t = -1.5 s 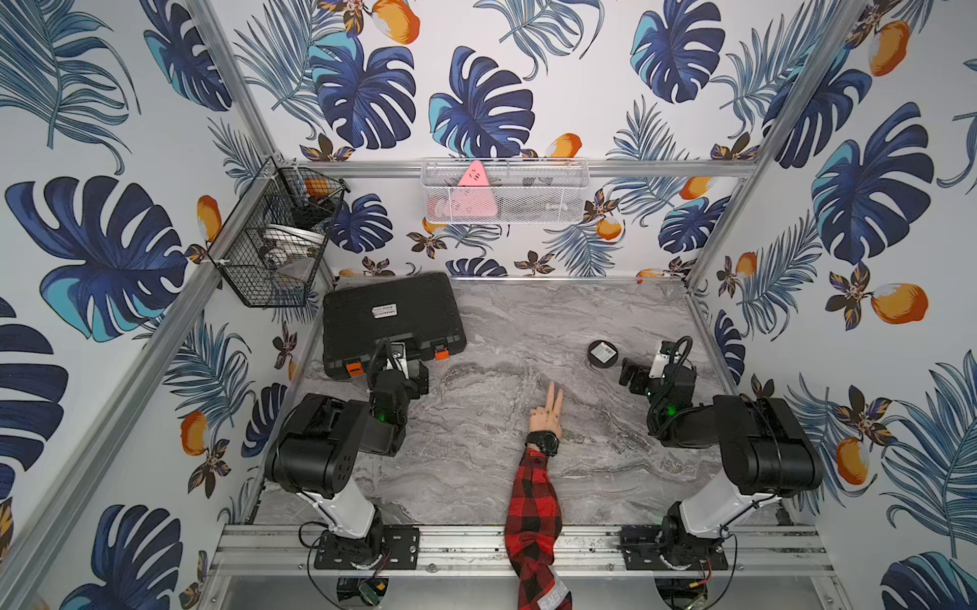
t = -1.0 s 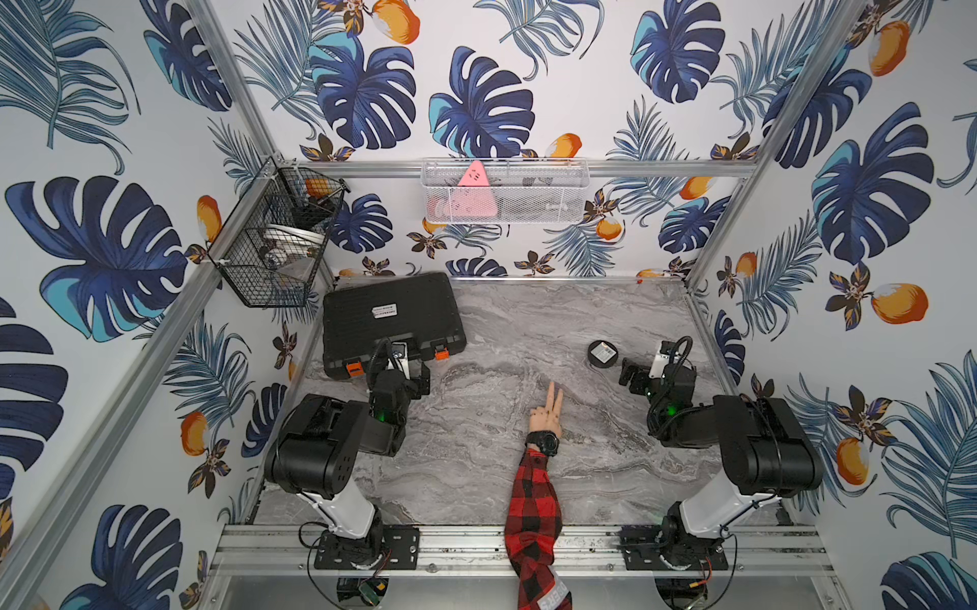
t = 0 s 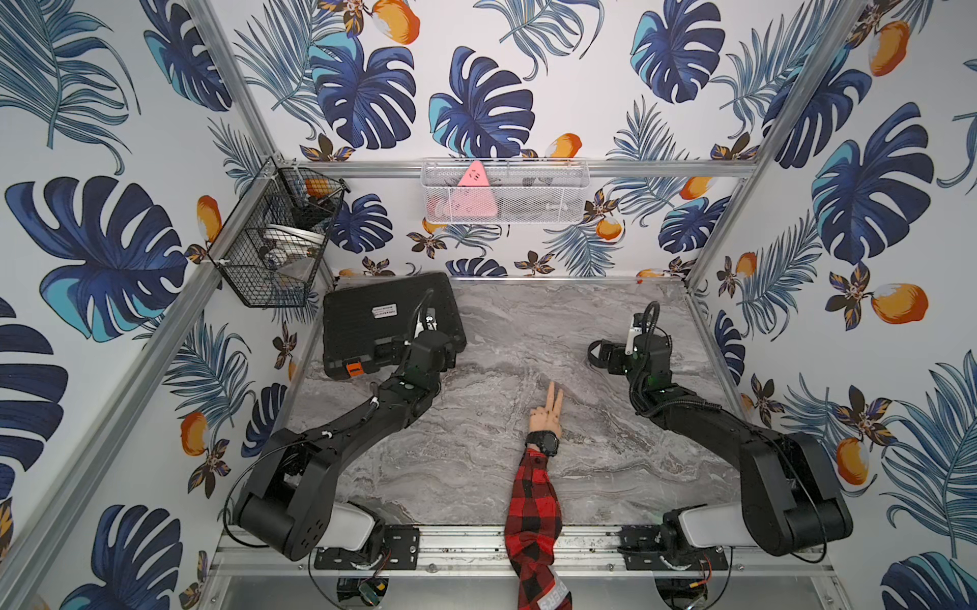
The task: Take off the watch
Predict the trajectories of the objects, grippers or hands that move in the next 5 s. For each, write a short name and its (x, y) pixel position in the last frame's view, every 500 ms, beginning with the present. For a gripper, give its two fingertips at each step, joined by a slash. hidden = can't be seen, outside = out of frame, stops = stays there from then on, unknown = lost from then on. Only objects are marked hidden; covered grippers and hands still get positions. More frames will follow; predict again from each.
black wristwatch: (542, 442) hidden hidden hidden hidden (553, 435) (547, 425) (544, 416) (541, 416) (543, 418) (553, 426)
robot's left gripper: (404, 337)/(443, 339) (466, 370)/(506, 380) (510, 439)/(551, 457) (515, 460)/(553, 479) (519, 462)/(544, 473) (529, 460)/(544, 468) (528, 444)/(543, 449) (535, 441)/(549, 446) (535, 441)/(549, 445) (526, 420)/(552, 430) (484, 389)/(513, 396)
robot's right gripper: (604, 341)/(642, 345) (591, 359)/(626, 365) (595, 366)/(629, 375) (594, 366)/(628, 376) (593, 367)/(627, 376) (584, 363)/(614, 373) (567, 374)/(589, 388) (537, 390)/(551, 401) (534, 397)/(541, 402) (542, 393)/(550, 398) (548, 405)/(560, 408)

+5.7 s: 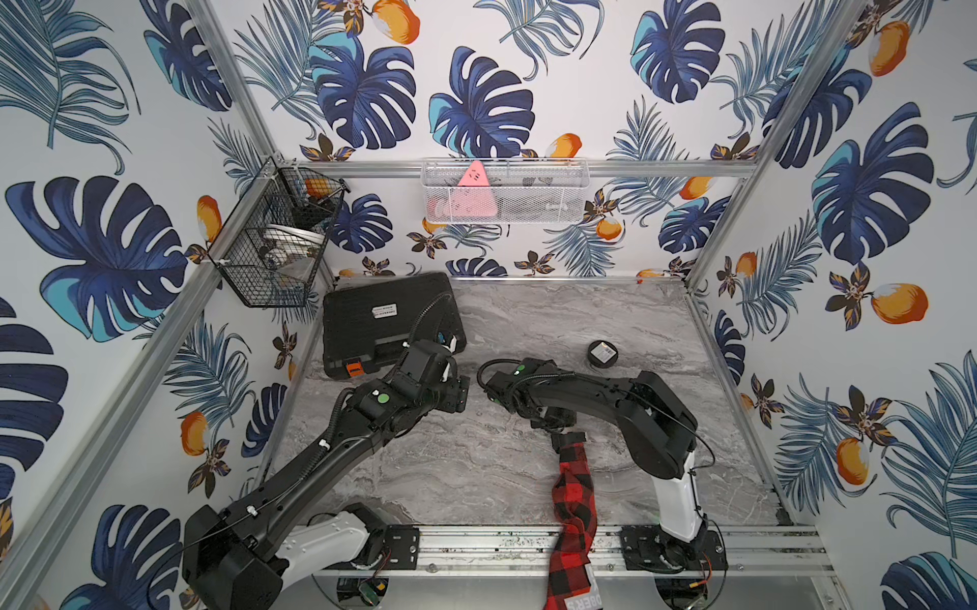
black wristwatch: (566, 438) (553, 439) (543, 440) (547, 438) (550, 436) (553, 435) (553, 435) (550, 432) (550, 431) (547, 429) (542, 425)
mannequin arm with red plaid sleeve: (572, 508) (568, 509) (565, 509) (566, 507) (567, 505) (568, 503) (568, 503) (556, 502) (550, 500) (545, 498) (540, 497)
robot's left gripper: (435, 378)/(467, 386) (428, 379)/(461, 387) (425, 378)/(458, 386) (440, 369)/(471, 376) (466, 387)/(493, 391) (520, 405)/(548, 408) (533, 416)/(556, 418) (541, 412)/(552, 412) (550, 404)/(556, 404) (539, 406)/(545, 406) (524, 396)/(541, 397)
robot's right gripper: (564, 417)/(575, 416) (551, 420)/(559, 416) (524, 423)/(550, 412) (544, 409)/(578, 407) (571, 409)/(601, 418) (595, 418)/(623, 431) (578, 431)/(602, 443) (577, 432)/(600, 444) (576, 431)/(599, 442) (571, 432)/(594, 443) (559, 421)/(583, 428)

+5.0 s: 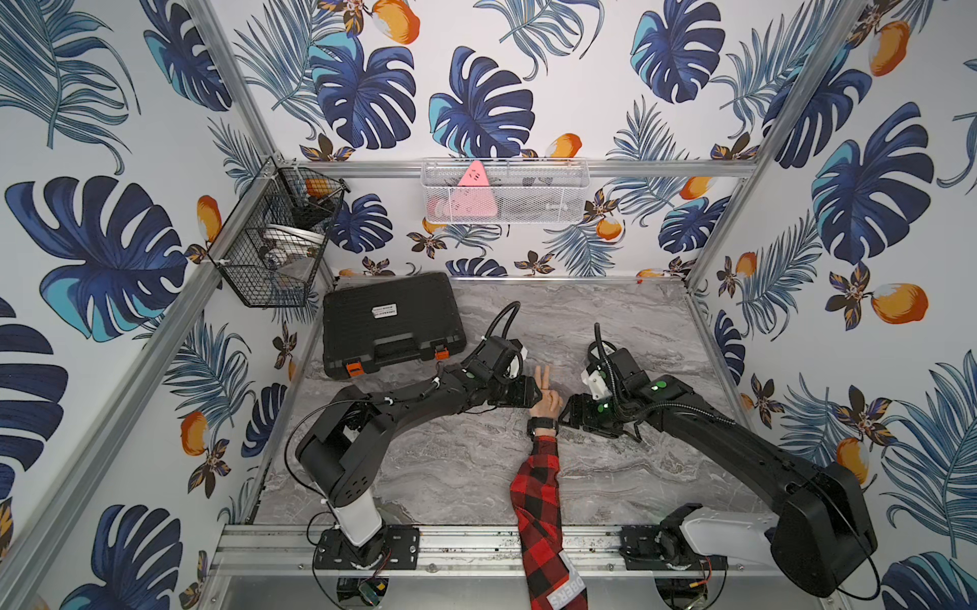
robot's left gripper: (524, 396)/(541, 397) (516, 414)/(530, 415) (524, 424)/(536, 423) (523, 424)/(535, 423) (522, 425)/(533, 424) (520, 426)/(532, 424) (520, 426)/(532, 425) (518, 426)/(531, 425) (515, 426)/(531, 424) stops
robot's right gripper: (559, 421)/(582, 428) (550, 419)/(571, 410) (545, 425)/(557, 411) (539, 430)/(544, 414) (539, 428)/(542, 417) (539, 428)/(542, 417) (539, 428)/(542, 415) (539, 430)/(542, 416) (538, 426)/(541, 418) stops

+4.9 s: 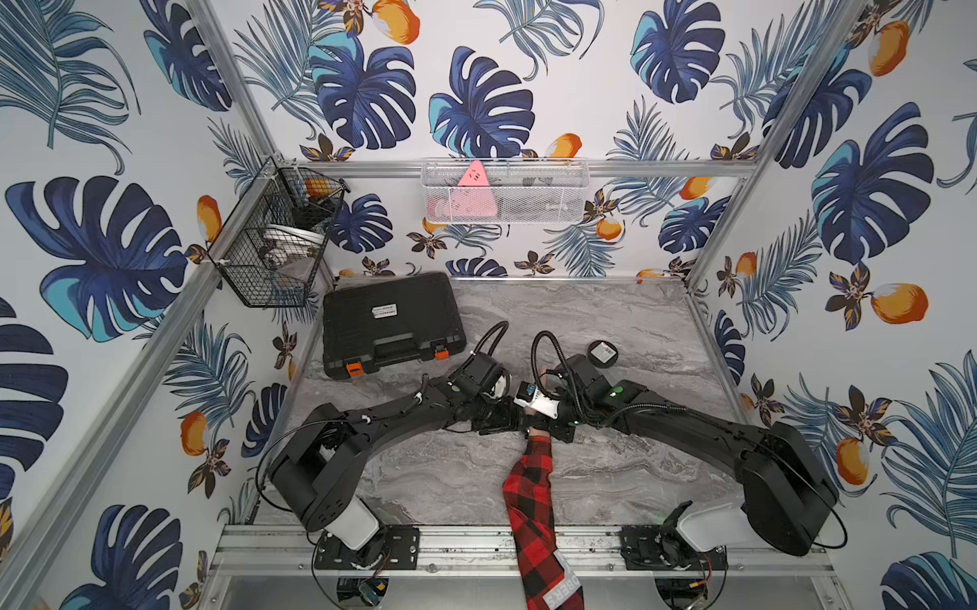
robot's left gripper: (509, 427)/(530, 424) (516, 422)/(535, 417) (516, 425)/(534, 422) (517, 427)/(534, 425) (507, 428)/(521, 427) (502, 427)/(521, 427) (508, 428)/(528, 427) (498, 433)/(517, 432) (488, 419)/(509, 417) (456, 397)/(476, 392) (443, 392)/(463, 387)
robot's right gripper: (533, 427)/(535, 419) (533, 432)/(534, 424) (533, 432)/(535, 425) (534, 433)/(536, 425) (534, 432)/(536, 424) (534, 433)/(536, 425) (534, 433)/(536, 425) (532, 428)/(534, 422) (520, 416)/(530, 396) (495, 412)/(518, 398) (510, 425)/(533, 412)

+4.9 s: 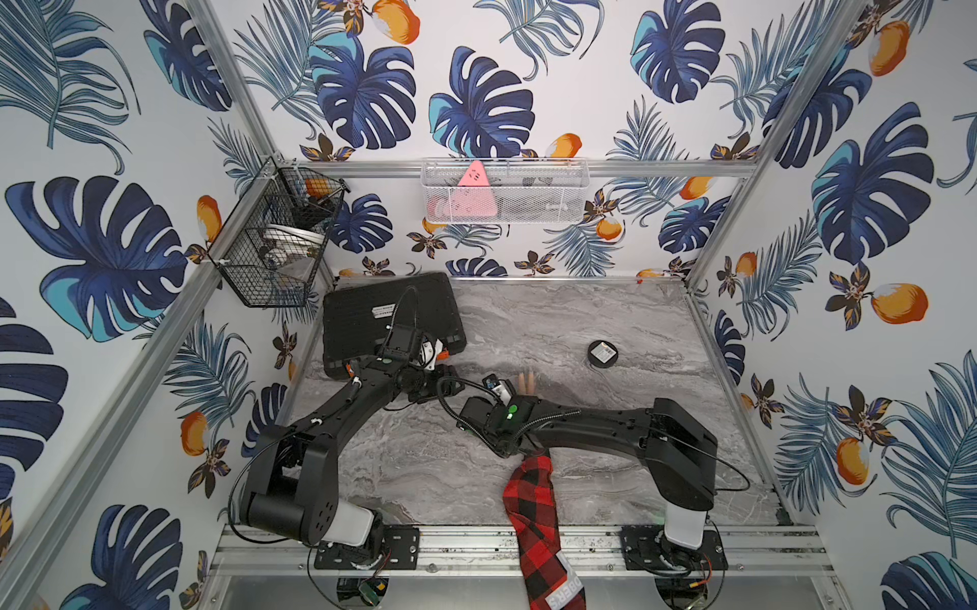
robot's left gripper: (444, 391)/(464, 386) (443, 392)/(463, 387) (444, 392)/(464, 387) (471, 391)/(489, 388) (498, 410)/(517, 408) (503, 424)/(522, 423) (501, 427)/(518, 427) (499, 433)/(515, 432) (497, 418)/(516, 417) (515, 416)/(537, 416) (513, 418)/(538, 418)
robot's right gripper: (504, 425)/(530, 411) (522, 418)/(536, 412) (531, 413)/(532, 412) (520, 402)/(521, 402) (523, 402)/(524, 402) (526, 403)/(527, 403) (530, 405)/(531, 406) (543, 411)/(543, 411) stops

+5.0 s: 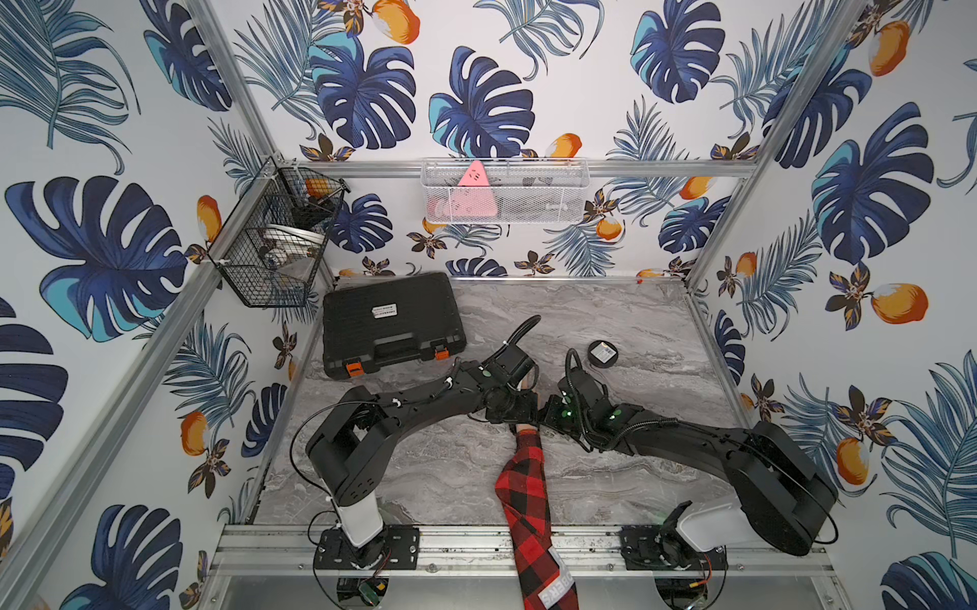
robot's left gripper: (513, 418)/(538, 418) (510, 417)/(531, 416) (498, 416)/(517, 416) (497, 410)/(515, 411) (476, 412)/(493, 411) (476, 413)/(493, 411) (486, 409)/(502, 407) (491, 414)/(504, 412) (491, 425)/(503, 424) (493, 425)/(504, 424) (496, 388)/(511, 394)
robot's right gripper: (539, 414)/(539, 415) (538, 414)/(539, 415) (538, 414)/(539, 414) (532, 404)/(538, 408) (516, 401)/(528, 408) (503, 406)/(516, 413) (518, 395)/(533, 403) (522, 407)/(537, 420) (515, 408)/(529, 421) (508, 399)/(519, 412) (540, 382)/(553, 395)

